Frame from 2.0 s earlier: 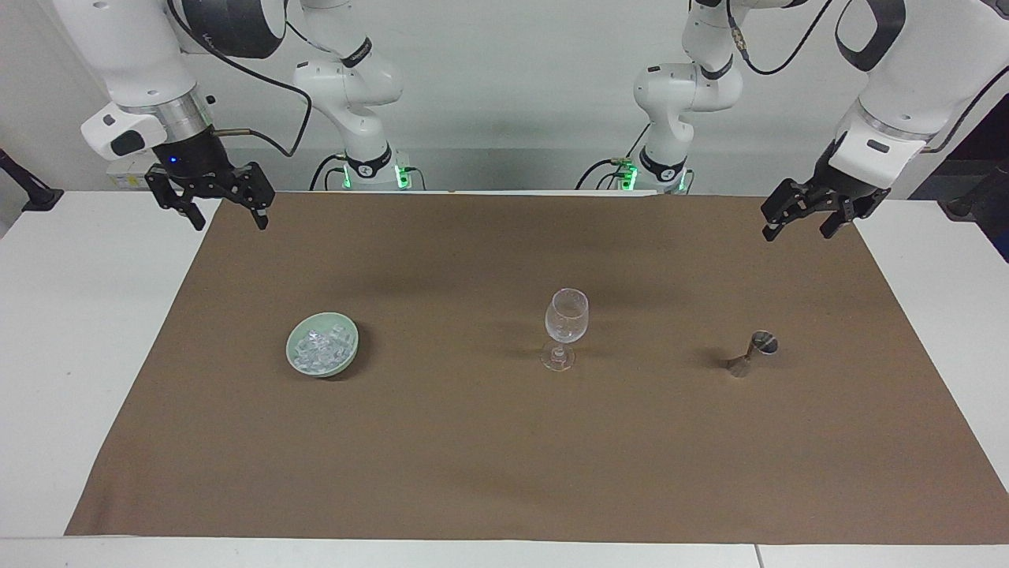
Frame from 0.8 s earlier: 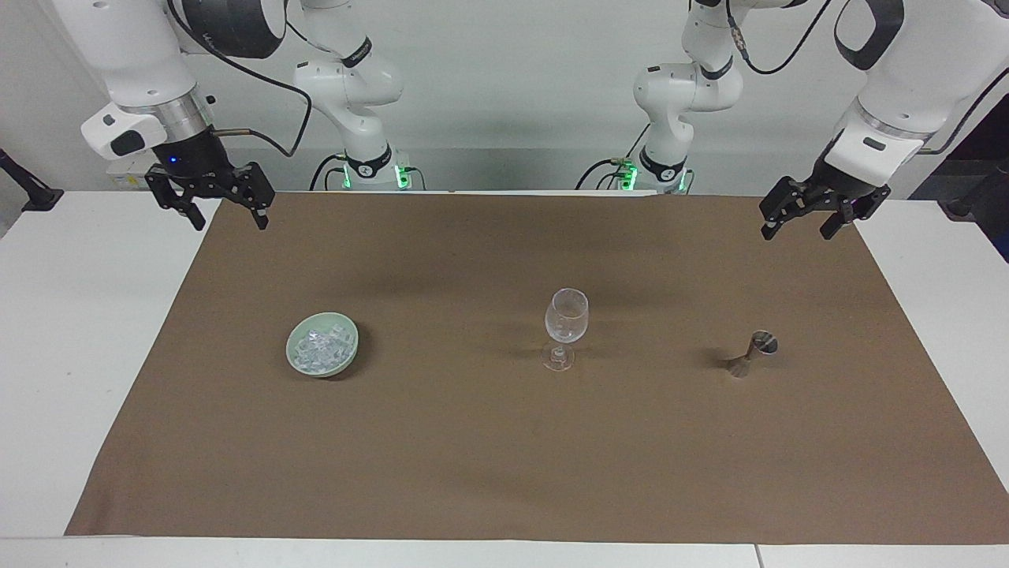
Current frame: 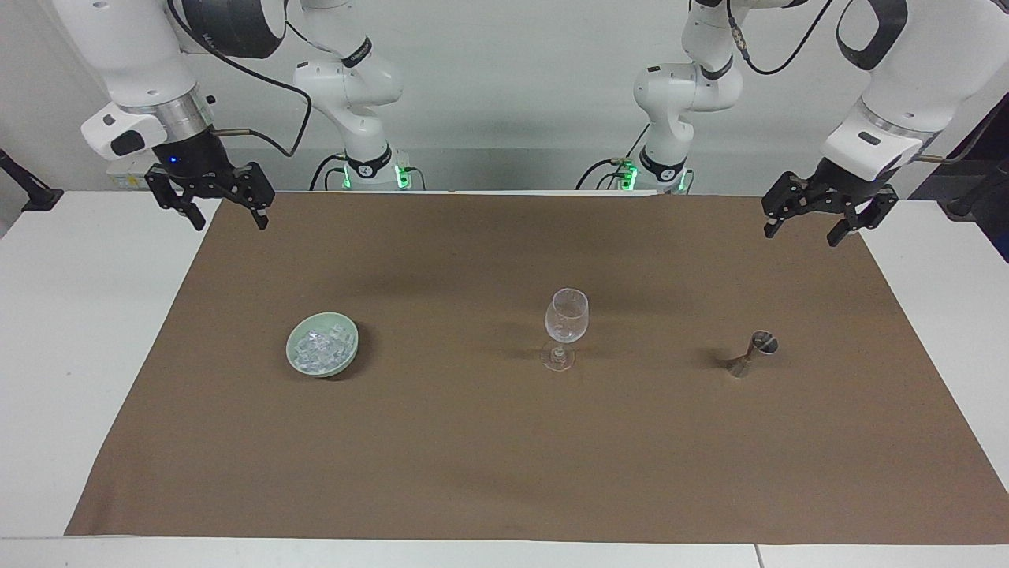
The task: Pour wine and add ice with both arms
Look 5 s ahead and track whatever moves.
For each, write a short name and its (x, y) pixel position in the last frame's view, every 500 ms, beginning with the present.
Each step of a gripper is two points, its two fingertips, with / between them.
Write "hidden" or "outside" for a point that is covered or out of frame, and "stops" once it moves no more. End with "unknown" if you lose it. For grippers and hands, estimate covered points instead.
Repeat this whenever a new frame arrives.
robot's left gripper: (768, 233)/(826, 250) (775, 245)/(823, 276) (808, 265)/(842, 307) (798, 299)/(823, 342) (779, 316)/(800, 359) (753, 330)/(772, 372) (752, 332)/(769, 370) (742, 335)/(755, 367) (740, 340)/(750, 364) stops

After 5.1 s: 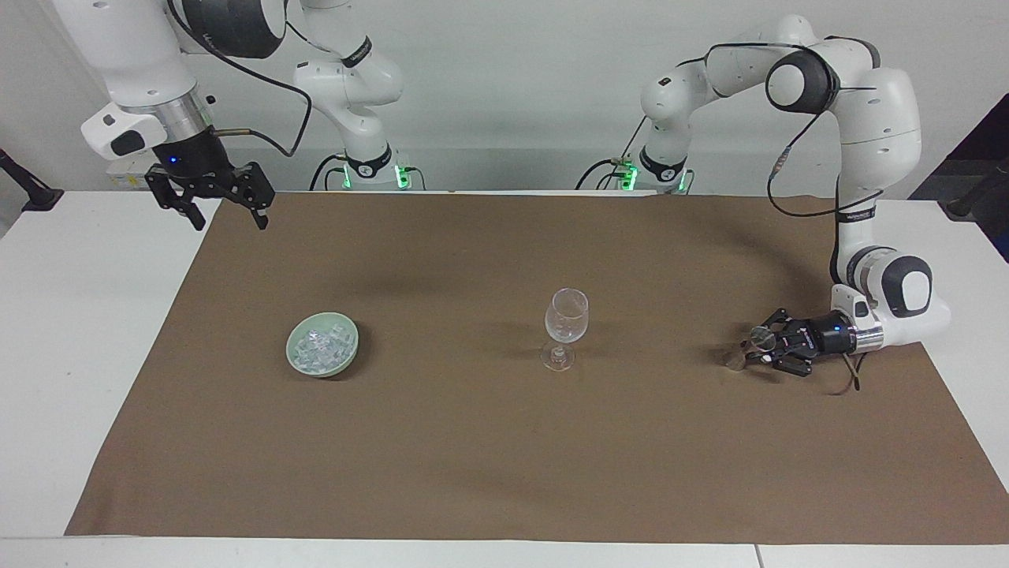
metal jigger: (749, 349) (749, 347) (739, 342) (733, 325) (689, 311) (642, 304) (624, 301) (626, 297) (623, 295) (615, 295) (615, 293)
robot's left gripper: (743, 347)/(747, 357) (741, 346)/(745, 355) (733, 338)/(736, 348) (725, 319)/(728, 329) (681, 305)/(683, 315) (641, 305)/(642, 316) (622, 301)/(622, 312) (627, 297)/(628, 308) (617, 296)/(618, 307) (615, 296)/(616, 307) (612, 289)/(613, 300)

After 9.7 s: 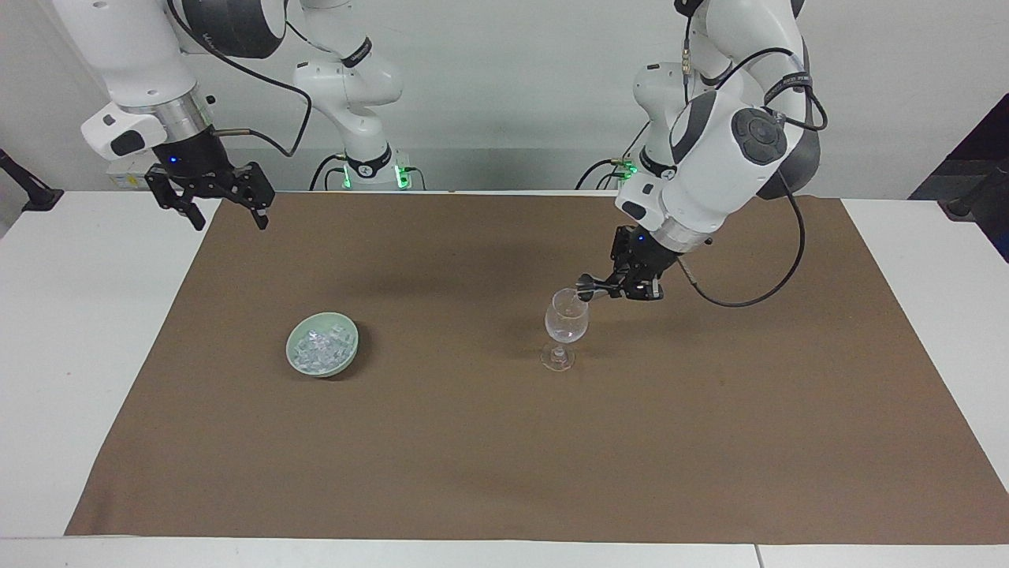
metal jigger: (604, 287) (604, 284) (604, 283) (603, 282) (603, 282) (603, 283) (603, 284) (606, 285) (629, 293) (696, 312) (718, 314)
robot's left gripper: (612, 285)/(617, 296) (612, 282)/(617, 291) (614, 279)/(619, 289) (609, 276)/(614, 285) (615, 275)/(621, 284) (612, 279)/(618, 288) (611, 279)/(617, 288) (612, 278)/(619, 287) (631, 284)/(638, 293) (700, 306)/(706, 317) (718, 314)/(721, 325)

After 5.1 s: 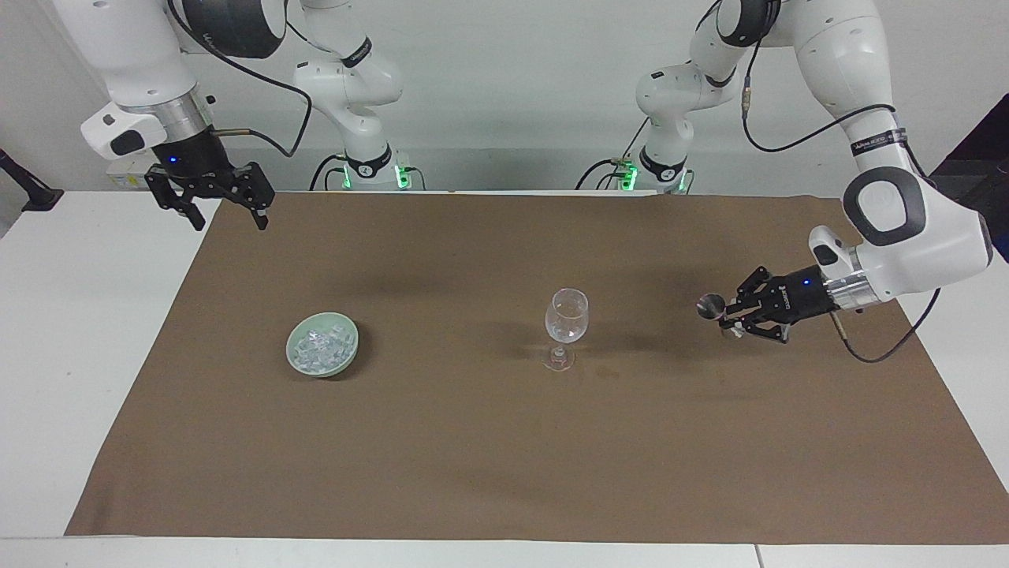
metal jigger: (721, 314) (755, 323) (778, 327) (792, 332) (782, 337) (781, 344) (780, 356) (779, 364) stops
robot's left gripper: (720, 315)/(722, 325) (751, 323)/(755, 332) (775, 328)/(781, 338) (786, 332)/(792, 341) (776, 339)/(782, 348) (776, 355)/(783, 365) (775, 364)/(781, 374) (774, 365)/(780, 375) (774, 365)/(780, 375) (773, 364)/(781, 375) (771, 358)/(786, 381)
robot's right gripper: (203, 226)/(261, 225) (220, 228)/(279, 225) (238, 272)/(296, 264) (264, 317)/(316, 307) (285, 337)/(333, 327) (295, 342)/(341, 332) (304, 344)/(339, 336) (312, 348)/(341, 342) (314, 349)/(339, 343) stops

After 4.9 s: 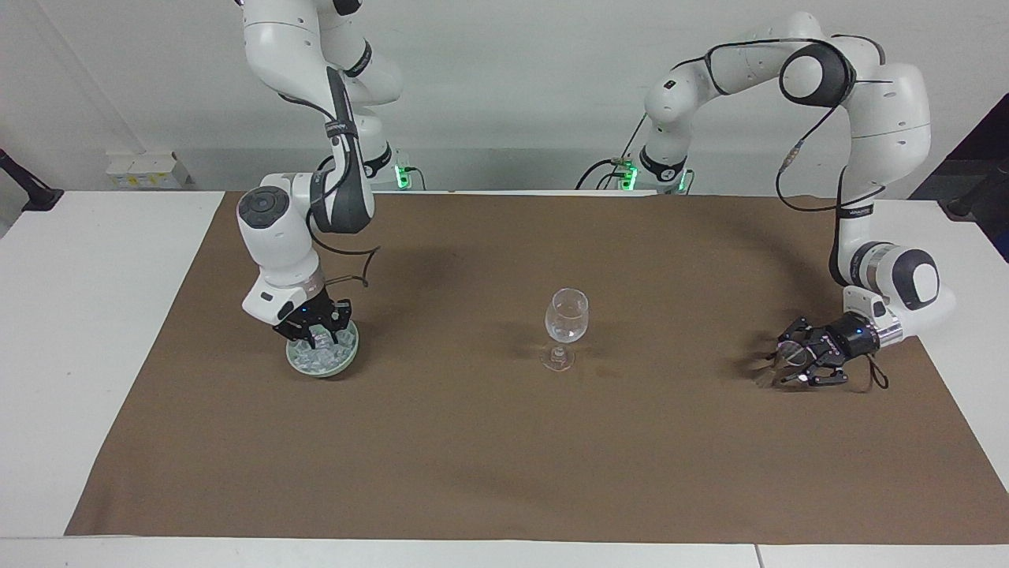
clear ice cube: (322, 341) (322, 341) (314, 332) (321, 293) (350, 269) (388, 249) (453, 240) (493, 247) (522, 255) (539, 264) (559, 283)
robot's left gripper: (771, 359)/(785, 380) (772, 349)/(797, 386) (785, 341)/(810, 378) (816, 310)/(841, 350) (784, 285)/(812, 324) (747, 257)/(796, 280) (754, 252)/(806, 258) (749, 223)/(805, 227) (759, 199)/(815, 201) (773, 203)/(829, 202) (775, 205)/(831, 203)
robot's right gripper: (316, 345)/(333, 341) (317, 346)/(329, 343) (308, 337)/(321, 334) (310, 295)/(324, 293) (343, 261)/(358, 260) (402, 247)/(417, 246) (447, 241)/(461, 240) (492, 251)/(507, 250) (519, 259)/(533, 257) (546, 276)/(560, 275) (555, 293)/(570, 291)

